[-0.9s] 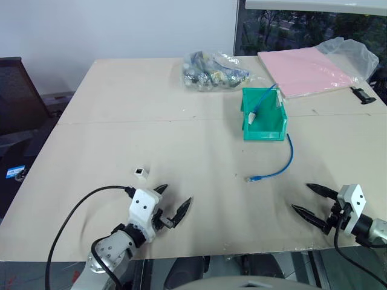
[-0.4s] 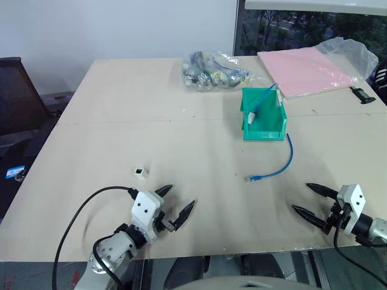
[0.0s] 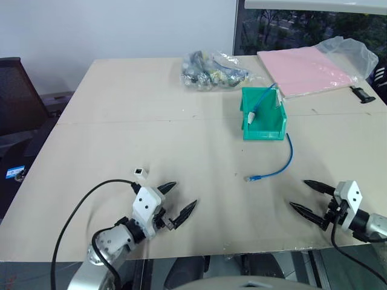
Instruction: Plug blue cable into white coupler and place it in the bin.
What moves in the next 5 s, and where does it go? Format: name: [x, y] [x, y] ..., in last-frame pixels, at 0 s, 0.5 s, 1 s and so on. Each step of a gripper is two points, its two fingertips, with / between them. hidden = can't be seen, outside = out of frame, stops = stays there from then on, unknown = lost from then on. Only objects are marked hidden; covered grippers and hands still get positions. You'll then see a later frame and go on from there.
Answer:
blue ethernet cable: [282, 167] [282, 167] [282, 172] [267, 168] [256, 165] [251, 161] [257, 153] [263, 140] [269, 130] [275, 127] [281, 125]
left gripper: [177, 182]/[197, 199] [195, 169]/[204, 198] [190, 167]/[199, 195] [200, 160]/[208, 187] [209, 157]/[215, 179] [215, 163]/[218, 172] [230, 163]/[231, 165] [237, 157]/[237, 159] [239, 156]/[240, 161] [238, 157]/[240, 172] [150, 159]/[177, 167]
right gripper: [303, 181]/[289, 202] [262, 163]/[256, 189] [247, 173]/[246, 178] [249, 158]/[243, 176] [264, 156]/[253, 180] [274, 163]/[261, 187] [274, 170]/[262, 189] [252, 154]/[246, 166] [241, 143]/[237, 148] [242, 141]/[240, 144] [251, 138]/[248, 142]

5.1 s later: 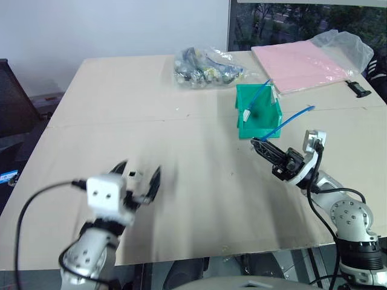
blue ethernet cable: [282, 124] [282, 126] [279, 129] [268, 130] [257, 130] [252, 130] [246, 133] [247, 136] [244, 135] [247, 126] [254, 110]
left gripper: [127, 160]/[160, 166] [129, 165]/[156, 169] [145, 169]/[159, 172] [186, 168]/[195, 174] [227, 167]/[232, 177] [233, 167]/[237, 177] [232, 167]/[236, 177] [232, 170]/[235, 181] [234, 167]/[239, 185] [234, 145]/[241, 169] [224, 123]/[239, 144]
right gripper: [253, 137]/[250, 141] [252, 140]/[250, 144] [251, 145]/[248, 149] [242, 152]/[240, 158] [234, 160]/[232, 166] [230, 160]/[229, 166] [229, 162]/[229, 168] [228, 164]/[228, 171] [226, 164]/[225, 170] [245, 144]/[239, 150] [279, 104]/[264, 113]

